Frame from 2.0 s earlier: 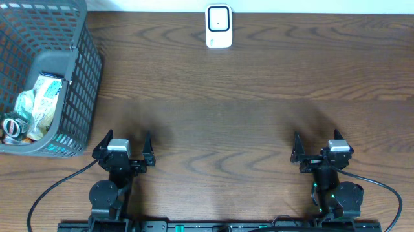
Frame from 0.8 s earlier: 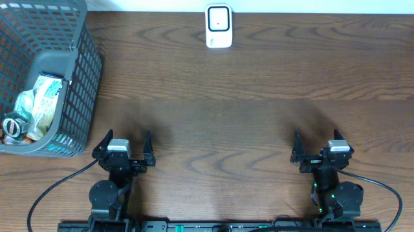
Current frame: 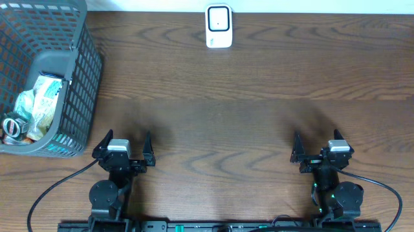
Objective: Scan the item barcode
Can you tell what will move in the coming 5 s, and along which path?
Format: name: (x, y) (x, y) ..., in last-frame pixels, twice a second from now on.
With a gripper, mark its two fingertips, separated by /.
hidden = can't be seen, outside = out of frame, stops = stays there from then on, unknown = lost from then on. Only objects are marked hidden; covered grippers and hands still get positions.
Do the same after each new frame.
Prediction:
robot's left gripper: (115, 129)/(149, 132) (115, 129)/(149, 132) (115, 129)/(149, 132) (138, 129)/(168, 140) (159, 135)/(183, 154) (145, 126)/(174, 154) (115, 19)/(160, 47) outside outside/(27, 54) (30, 85)/(65, 81) (43, 100)/(74, 100)

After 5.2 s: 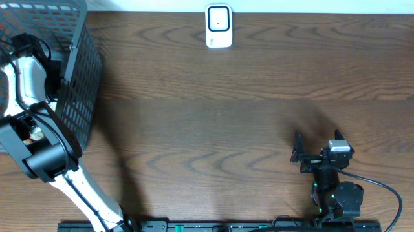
white and yellow snack bag: (44, 106) (38, 81) (32, 56) (30, 37) (137, 89) (223, 130) (223, 130) (223, 130) (226, 107) (223, 87) (215, 79)
robot's left gripper: (42, 97)/(74, 98) (51, 93)/(54, 93) (43, 43)/(44, 43) outside (152, 15)/(153, 14) (196, 83)/(215, 80) (209, 126)/(239, 138) (212, 123)/(236, 138) (225, 117)/(231, 121) (206, 53)/(215, 55) (160, 39)/(202, 47)

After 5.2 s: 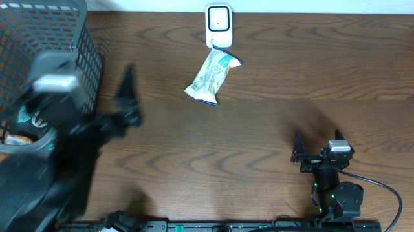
robot's left gripper: (94, 51)/(149, 58) (16, 95)/(76, 78) outside/(35, 52) (95, 56)/(139, 65) (150, 78)/(182, 88) (81, 22)/(120, 24) outside/(4, 33) outside/(20, 65) (8, 84)/(39, 85) (19, 87)/(46, 90) (30, 97)/(38, 98)

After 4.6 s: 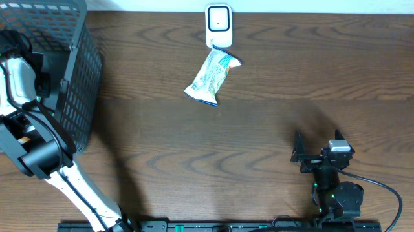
pale mint wipes packet: (30, 103) hidden hidden hidden hidden (247, 77) (249, 77) stops
robot's left gripper: (23, 88)/(43, 90) (31, 97)/(37, 97) (9, 9)/(13, 8) outside (235, 48)/(238, 49) (239, 60)/(259, 65) (204, 18)/(232, 25) (19, 43)/(58, 29) outside/(17, 60) outside/(19, 80) (35, 123)/(54, 96)

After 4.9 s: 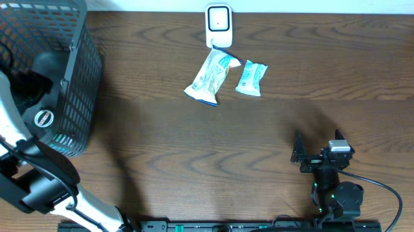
small teal tissue pack: (61, 142) (61, 142) hidden hidden (8, 40) hidden (230, 89) stops
robot's left gripper: (29, 118)/(49, 91) (53, 141)/(70, 115) (60, 147)/(68, 135) (53, 134)/(55, 131) (6, 26)/(9, 22) (199, 40)/(202, 39) (237, 75)/(241, 74) (223, 81)/(246, 79) (189, 17)/(217, 13) outside/(17, 51) outside/(13, 98)

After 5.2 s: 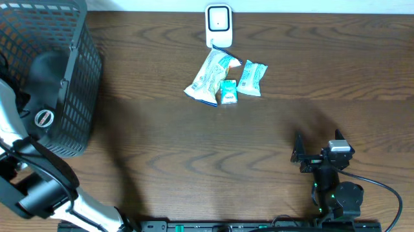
small orange packet: hidden hidden hidden hidden hidden hidden (238, 58) hidden hidden (243, 100) hidden
robot's left gripper: outside/(15, 107) (11, 139)/(26, 116) (20, 142)/(31, 122) (28, 135)/(29, 133) outside (149, 21)/(151, 20) (238, 58)/(241, 58) (239, 78)/(248, 79) (251, 91)/(260, 92) (242, 104)/(250, 104) (254, 98)/(262, 98)

